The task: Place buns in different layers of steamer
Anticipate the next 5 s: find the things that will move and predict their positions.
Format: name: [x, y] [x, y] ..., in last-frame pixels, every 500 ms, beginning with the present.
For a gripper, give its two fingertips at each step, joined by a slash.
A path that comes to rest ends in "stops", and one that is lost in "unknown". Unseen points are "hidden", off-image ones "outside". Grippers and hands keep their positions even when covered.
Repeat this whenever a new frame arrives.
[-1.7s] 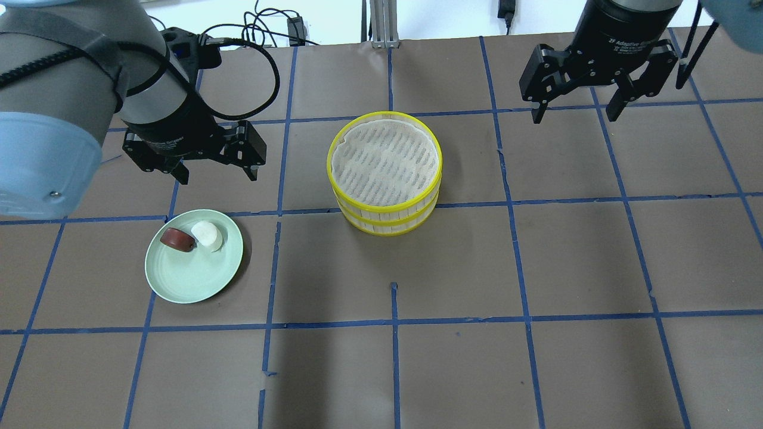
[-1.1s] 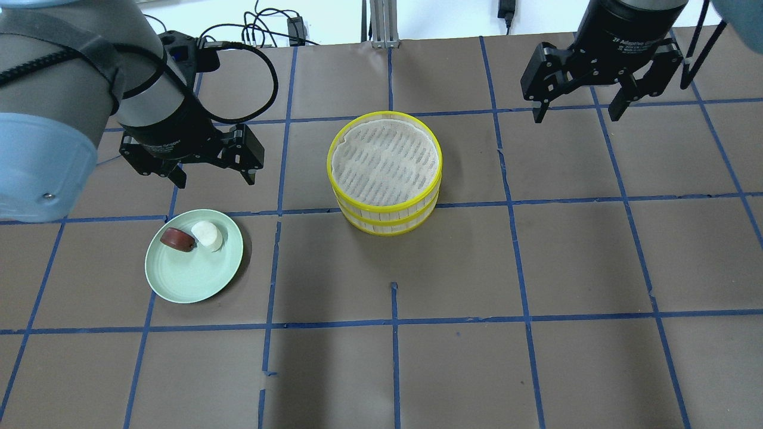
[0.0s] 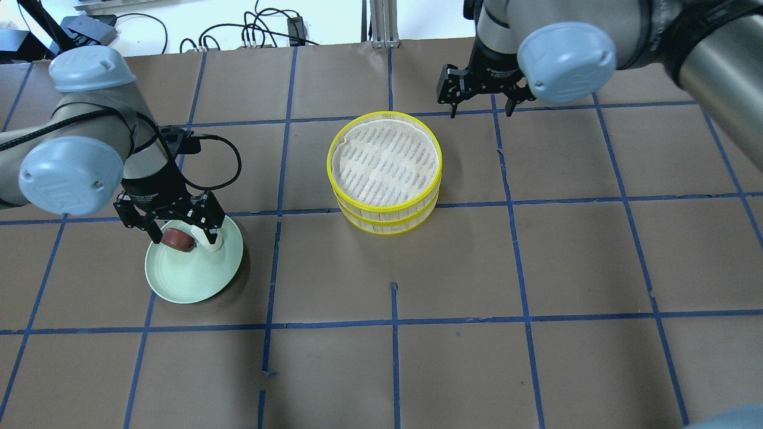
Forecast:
yellow-rimmed steamer layer: [384, 167] [384, 167] [384, 167] [384, 166] [386, 157] [462, 141] [524, 135] [561, 135] [563, 137] [563, 136] [540, 131]
white bun: [207, 236] [207, 236] [207, 236] [207, 236] [207, 236] [206, 234] [217, 201] [261, 165] hidden hidden [398, 168]
robot's left gripper: [163, 241]/[214, 240] [170, 224]/[215, 226] [179, 222]/[220, 229] [184, 231]/[225, 237] [189, 239]/[228, 246] [197, 241]/[219, 244] [202, 203]/[206, 204] [256, 170]/[260, 170] [341, 151]/[344, 151] [350, 161]/[362, 160] [305, 150]/[343, 154]
robot's right gripper: [454, 114]/[505, 113] [418, 131]/[464, 131] [418, 146]/[459, 146] [434, 155]/[447, 155] [443, 153]/[448, 153] [513, 131]/[518, 130] [591, 117]/[596, 117] [618, 114]/[622, 113] [618, 115]/[623, 114] [619, 115]/[624, 113] [611, 114]/[616, 112]

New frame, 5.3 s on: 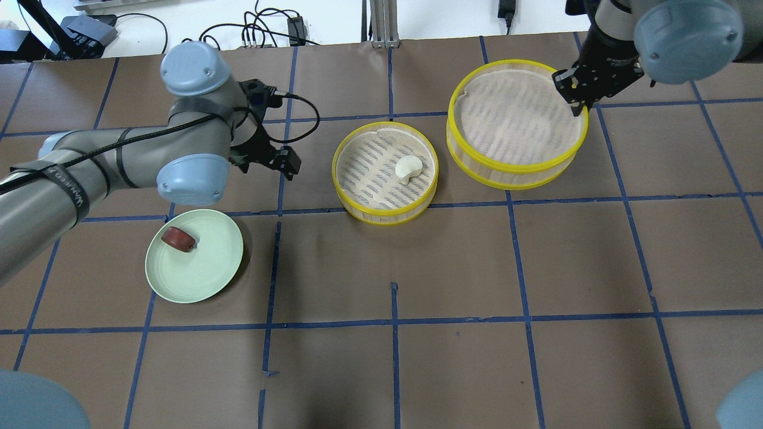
yellow-rimmed steamer layer: [517, 125] [422, 127] [392, 143] [385, 154] stops
brown bun: [178, 240] [178, 240] [178, 240] [179, 242] [181, 242] [186, 207] [203, 175] [250, 151] [321, 133] [361, 130] [383, 132]
robot's left gripper: [251, 169]/[291, 175] [180, 216]/[221, 222] [156, 235]/[198, 239] [167, 244]/[198, 247] [180, 242]/[186, 242] [184, 201]/[189, 202] [198, 174]/[202, 175] [247, 152]/[250, 152] [328, 134]/[332, 133] [355, 136]/[367, 131] [323, 128]/[369, 116]
robot's right gripper: [575, 112]/[580, 111] [482, 122]/[487, 122] [441, 147]/[445, 148] [439, 154]/[443, 154] [437, 156]/[441, 157] [437, 156]/[441, 157] [434, 159]/[445, 160] [456, 130]/[498, 131] [531, 112]/[585, 112] [530, 119]/[588, 115] [528, 118]/[589, 112]

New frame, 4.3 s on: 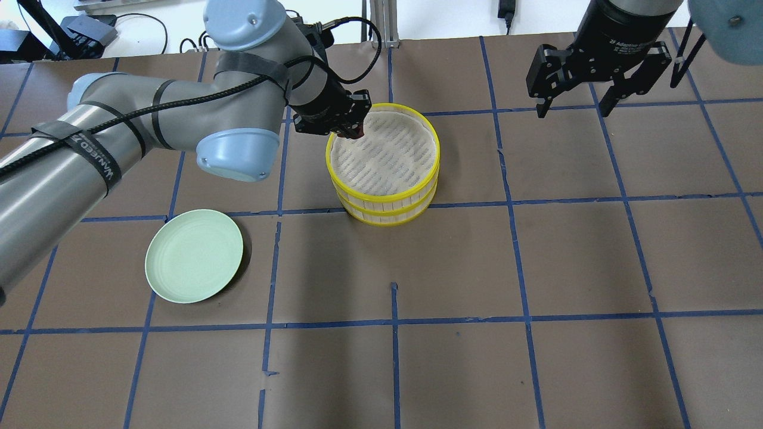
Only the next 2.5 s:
brown bun: [352, 129] [373, 131] [395, 133] [414, 135] stops
robot's left gripper: [354, 133]/[358, 132] [344, 136]/[375, 124] [271, 123]/[320, 118] [154, 150]/[211, 151] [140, 157]/[202, 155] [156, 164]/[218, 157]
robot's right gripper: [538, 115]/[595, 114] [528, 119]/[588, 113] [528, 114]/[589, 109] [522, 105]/[586, 103] stops

